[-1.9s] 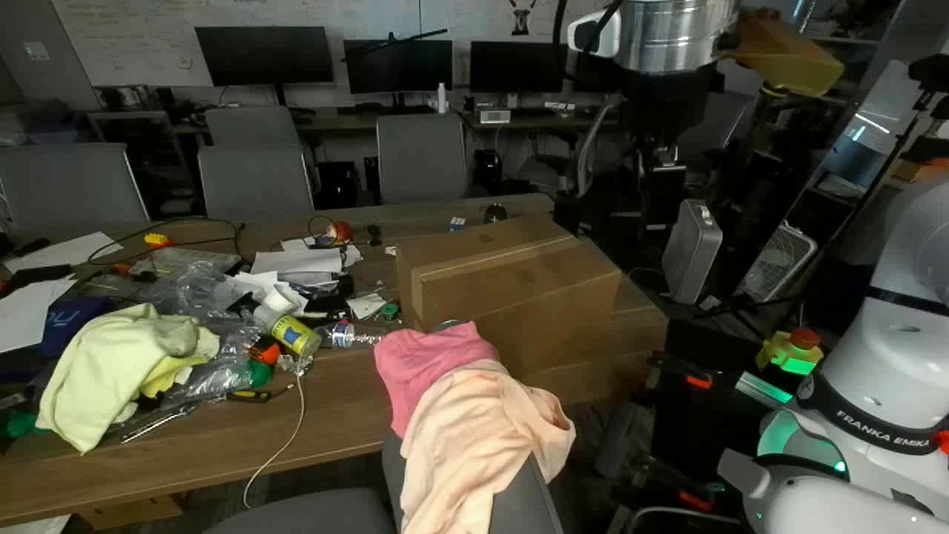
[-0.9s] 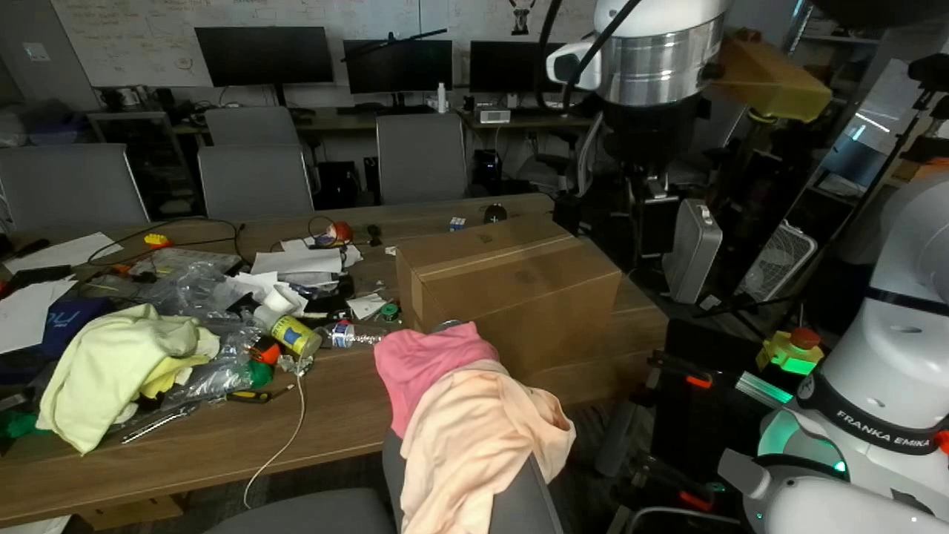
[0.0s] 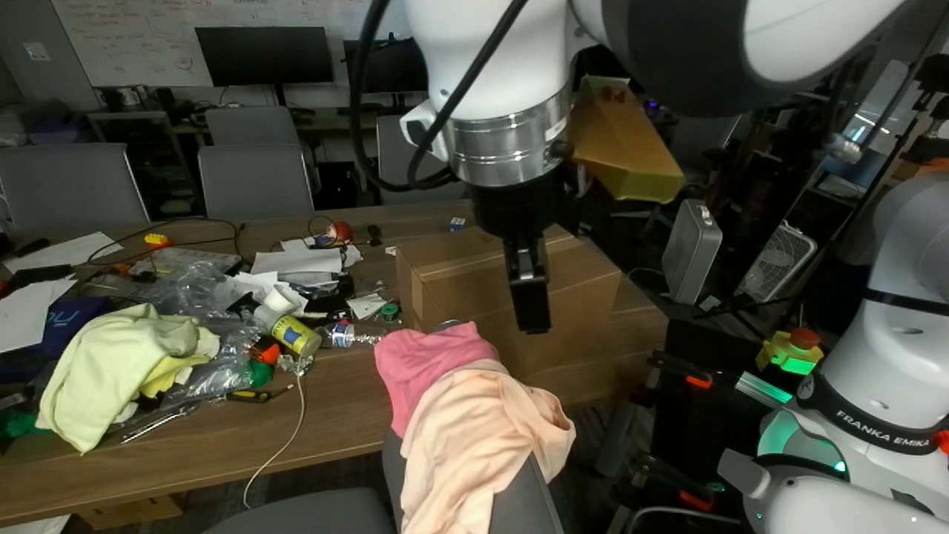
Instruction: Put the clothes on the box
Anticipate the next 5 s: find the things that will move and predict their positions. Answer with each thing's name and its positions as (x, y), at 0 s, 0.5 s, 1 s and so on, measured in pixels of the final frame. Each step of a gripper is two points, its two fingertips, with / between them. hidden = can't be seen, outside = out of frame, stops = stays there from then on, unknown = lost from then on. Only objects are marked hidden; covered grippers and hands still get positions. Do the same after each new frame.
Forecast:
peach garment: (477, 444) (477, 444) (477, 444) (477, 444) (477, 444) (477, 445) (477, 444) (476, 441) (473, 430) (461, 360) (454, 304)
gripper: (528, 262)/(537, 326) (472, 294)/(468, 359) (470, 330)/(461, 393) (473, 354)/(460, 414) (481, 370)/(464, 428) (492, 379)/(477, 436) (493, 394)/(485, 427) (484, 401)/(482, 408) (471, 377)/(469, 385) (460, 290)/(457, 298) (454, 222)/(450, 229)

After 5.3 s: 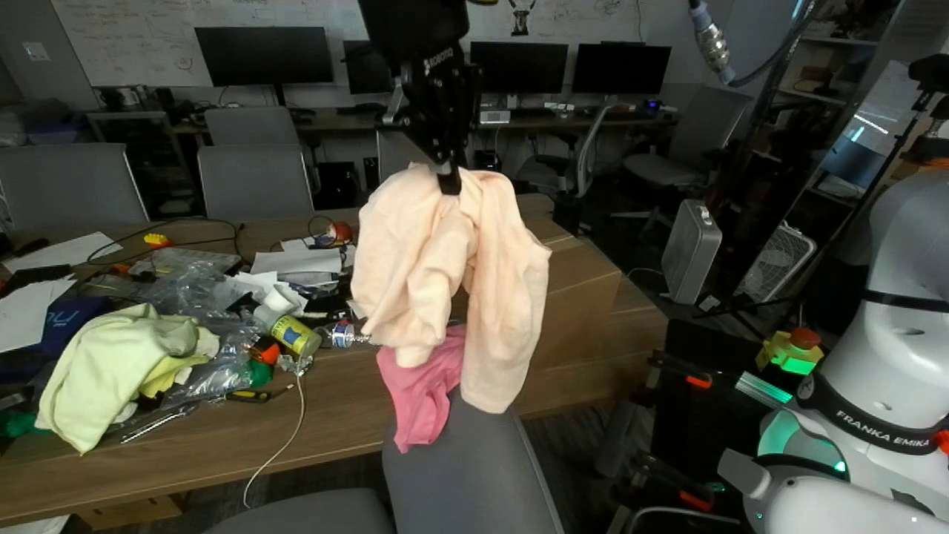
peach garment: (451, 274) (491, 206) (538, 197) (544, 203) (542, 183) (539, 150) (527, 189) (510, 263) (504, 288) stops
gripper: (459, 184)/(454, 189) (501, 119)/(494, 121) (549, 122)/(543, 122) (563, 132)/(557, 131) (546, 120)/(539, 119) (550, 82)/(544, 80) (542, 78)/(536, 77) (550, 113)/(515, 110) (556, 130)/(498, 133) (541, 161)/(476, 178) (533, 217)/(485, 256)

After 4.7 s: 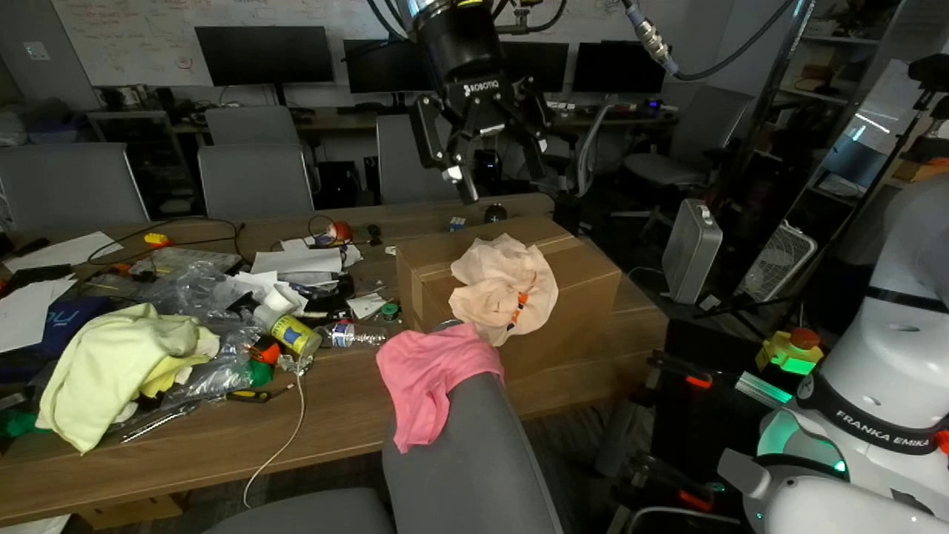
pink garment: (432, 375) (432, 375) (432, 375) (432, 375) (432, 375) (432, 376) (433, 376) (432, 375) (432, 374) (425, 340) (440, 282)
gripper: (539, 178)/(476, 201) (519, 235)/(480, 281) (461, 269)/(431, 317) (458, 284)/(429, 326) (465, 308)/(435, 346) (469, 331)/(437, 369) (474, 339)/(443, 376) (467, 348)/(452, 365) (457, 353)/(452, 359) (441, 318)/(435, 324) (454, 235)/(448, 241)

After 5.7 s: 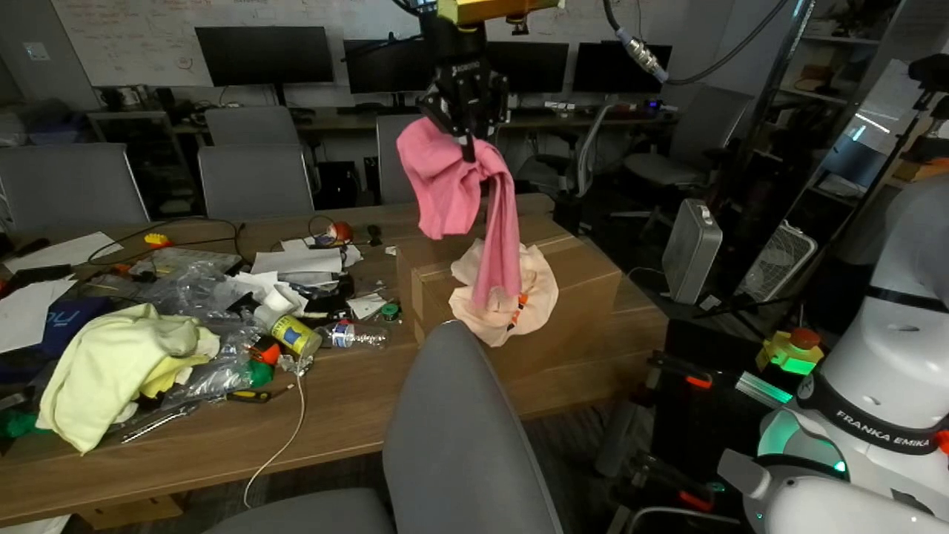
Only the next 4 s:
pink garment: (466, 197) (500, 160) (518, 130) (509, 158) (501, 254) stops
gripper: (480, 158)/(472, 161) (523, 109)/(515, 110) (524, 91)/(515, 90) (530, 64)/(512, 61) (551, 90)/(504, 90) (545, 140)/(486, 151) (574, 166)/(526, 191) (581, 170)/(553, 194) (592, 168)/(570, 191)

